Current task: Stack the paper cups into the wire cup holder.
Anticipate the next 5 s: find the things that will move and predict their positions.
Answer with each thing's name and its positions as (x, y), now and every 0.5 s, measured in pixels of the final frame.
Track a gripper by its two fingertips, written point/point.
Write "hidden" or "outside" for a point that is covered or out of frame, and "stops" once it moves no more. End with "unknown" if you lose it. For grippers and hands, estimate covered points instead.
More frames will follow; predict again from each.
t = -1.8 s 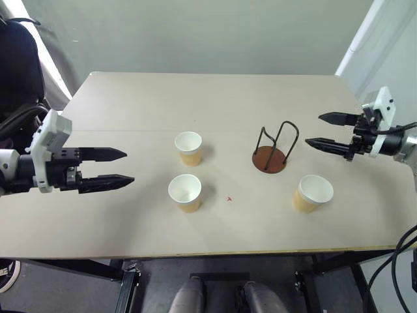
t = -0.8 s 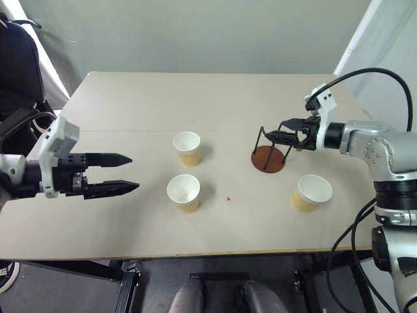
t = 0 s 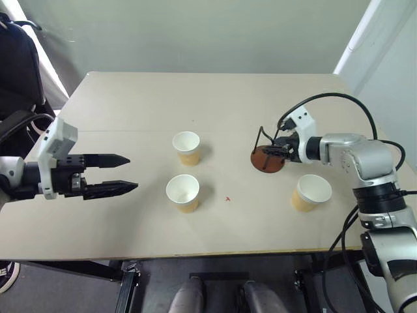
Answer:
wire cup holder with wooden base: (272, 149) (237, 160) (232, 180) (229, 192) stops
tan and white paper cup: (311, 193) (310, 192) (310, 193) (310, 194) (313, 196) (312, 194) (310, 194) (309, 194) (292, 158) (257, 149) (236, 169)
left gripper: (130, 161)/(138, 185) (130, 162)/(138, 186) (130, 162)/(137, 187) (130, 162)/(137, 188) (133, 159)/(137, 189) (148, 159)/(148, 194) (150, 156)/(149, 191) (150, 153)/(150, 188) (145, 149)/(147, 184) (140, 149)/(144, 183) (140, 151)/(144, 186)
right gripper: (271, 142)/(262, 149) (241, 158)/(242, 162) (239, 182)/(239, 187) (244, 191)/(244, 200) (282, 168)/(285, 190) (313, 175)/(317, 205) (309, 182)/(312, 212) (306, 192)/(307, 211) (300, 156)/(292, 167) (269, 146)/(260, 159) (244, 157)/(243, 178)

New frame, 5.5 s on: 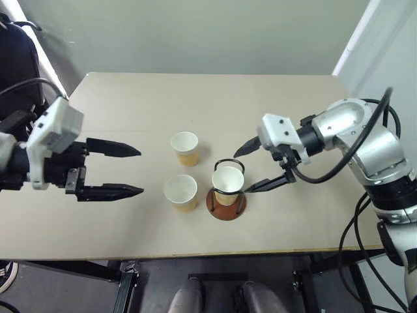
wire cup holder with wooden base: (227, 192) (226, 193) (228, 193) (230, 192) (232, 193) (235, 193) (236, 192) (236, 192) (237, 192) (238, 192) (240, 191)
tan and white paper cup: (228, 185) (227, 186) (229, 186) (232, 185) (234, 186) (237, 186) (238, 186) (238, 186) (239, 186) stops
tan and white paper cup: (181, 193) (181, 194) (183, 192) (186, 188) (222, 130) (234, 143) (235, 159) (236, 169) (241, 181) stops
tan and white paper cup: (185, 149) (184, 149) (187, 148) (189, 148) (192, 149) (196, 149) (197, 149) (197, 149) (198, 149) stops
left gripper: (141, 154)/(144, 190) (175, 175)/(167, 210) (182, 189)/(178, 208) (183, 193)/(185, 200) (215, 132)/(220, 143) (228, 145)/(232, 156) (231, 161)/(231, 171) (232, 172)/(230, 182) (231, 168)/(220, 181) (221, 158)/(214, 172) (211, 148)/(208, 162)
right gripper: (233, 156)/(243, 192) (297, 146)/(311, 184) (313, 147)/(324, 185) (314, 147)/(320, 186) (317, 141)/(322, 181) (317, 143)/(319, 184) (316, 145)/(317, 185) (315, 146)/(314, 185) stops

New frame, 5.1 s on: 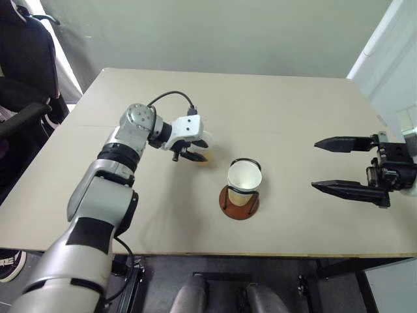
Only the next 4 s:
wire cup holder with wooden base: (240, 191) (241, 191) (240, 191) (239, 191) (240, 189) (240, 189) (239, 190) (234, 188) (232, 188)
tan and white paper cup: (242, 186) (243, 185) (242, 186) (241, 185) (241, 184) (242, 184) (241, 184) (236, 183) (234, 183)
tan and white paper cup: (244, 181) (245, 180) (243, 181) (242, 180) (243, 179) (243, 179) (242, 180) (237, 178) (234, 179)
tan and white paper cup: (201, 148) (202, 145) (253, 136) (251, 149) (247, 161) (244, 175) (243, 176) (237, 175) (235, 175)
left gripper: (208, 146)/(207, 160) (204, 144)/(206, 150) (248, 135)/(250, 143) (247, 149)/(248, 157) (246, 160)/(244, 167) (258, 150)/(235, 183) (162, 136)/(157, 160) (131, 148)/(132, 172) (131, 155)/(134, 179)
right gripper: (314, 145)/(311, 184) (314, 144)/(311, 182) (315, 142)/(312, 182) (318, 143)/(313, 182) (317, 145)/(312, 183) (317, 145)/(312, 184) (327, 147)/(328, 182) (325, 143)/(327, 174) (322, 141)/(324, 170)

